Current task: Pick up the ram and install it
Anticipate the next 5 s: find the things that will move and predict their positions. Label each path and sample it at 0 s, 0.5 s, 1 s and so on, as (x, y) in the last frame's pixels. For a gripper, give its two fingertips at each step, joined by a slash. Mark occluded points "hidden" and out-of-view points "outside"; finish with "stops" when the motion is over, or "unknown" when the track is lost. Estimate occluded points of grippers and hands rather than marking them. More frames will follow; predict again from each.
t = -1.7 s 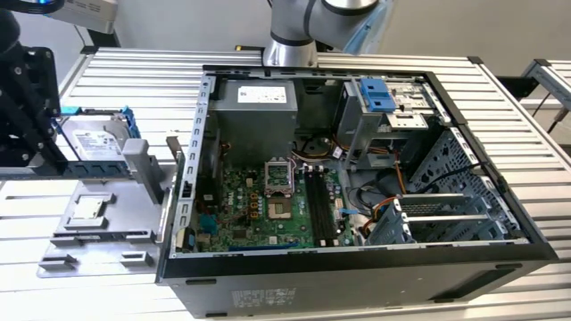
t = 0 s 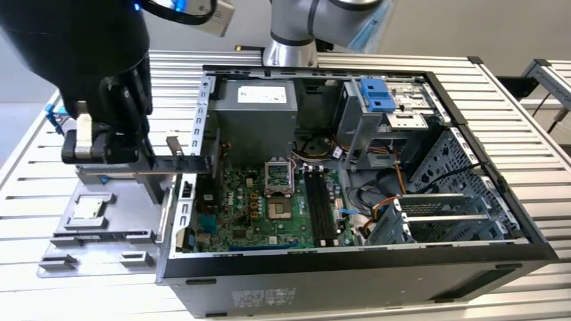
RAM stick: (145, 166) (169, 163) (193, 159) (217, 156) (241, 152) (255, 151) (269, 149) (284, 147) (286, 142) (286, 136) (285, 131)
gripper: (142, 167)/(142, 167) (166, 165)/(166, 165) (194, 161)/(194, 161) (223, 157)/(223, 157) (245, 153)/(245, 153) (263, 151)/(263, 151) (281, 148)/(281, 148) (289, 147)/(289, 147) (289, 146)/(289, 146) (288, 141)/(288, 141) (287, 130)/(287, 130)

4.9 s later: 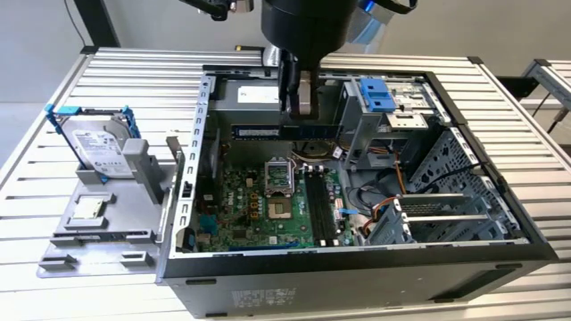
RAM stick: (285, 132) (285, 129) (285, 127) (285, 124) (285, 122) (285, 121) (288, 119) (297, 114) (314, 113) (327, 113) (331, 113)
gripper: (287, 133)/(287, 133) (286, 124)/(286, 124) (286, 123)/(286, 123) (286, 123)/(286, 123) (286, 123)/(286, 123) (286, 122)/(286, 122) (286, 116)/(286, 116) (298, 113)/(298, 113) (316, 113)/(316, 113) (331, 113)/(331, 113) (331, 113)/(331, 113)

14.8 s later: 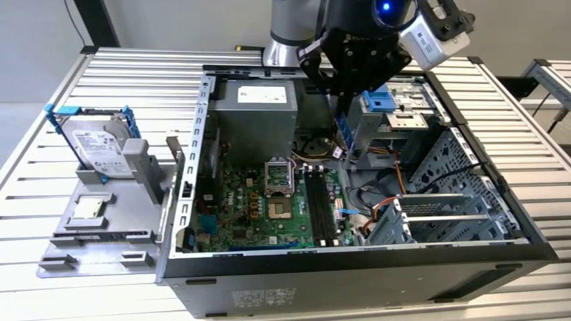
RAM stick: (340, 115) (340, 116) (340, 116) (351, 124) (352, 126) (352, 128) (349, 131) (347, 135) (345, 139) (340, 144) (333, 150)
gripper: (339, 113)/(339, 113) (340, 114)/(340, 114) (340, 114)/(340, 114) (351, 120)/(351, 120) (352, 124)/(352, 124) (352, 124)/(352, 124) (352, 126)/(352, 126) (350, 131)/(350, 131) (348, 136)/(348, 136) (341, 141)/(341, 141) (329, 146)/(329, 146)

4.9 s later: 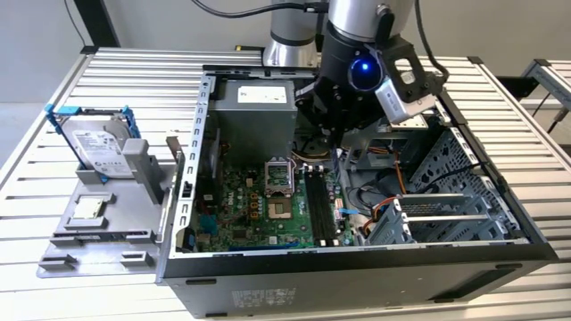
RAM stick: (334, 149) (329, 154) (328, 159) (331, 163) (333, 169) (335, 178) (336, 185) (337, 190) (336, 192) (335, 195) (334, 197)
gripper: (333, 144)/(333, 144) (326, 148)/(326, 148) (330, 154)/(330, 154) (331, 158)/(331, 158) (333, 164)/(333, 164) (335, 174)/(335, 174) (337, 181)/(337, 181) (338, 184)/(338, 184) (337, 188)/(337, 188) (336, 191)/(336, 191) (334, 192)/(334, 192)

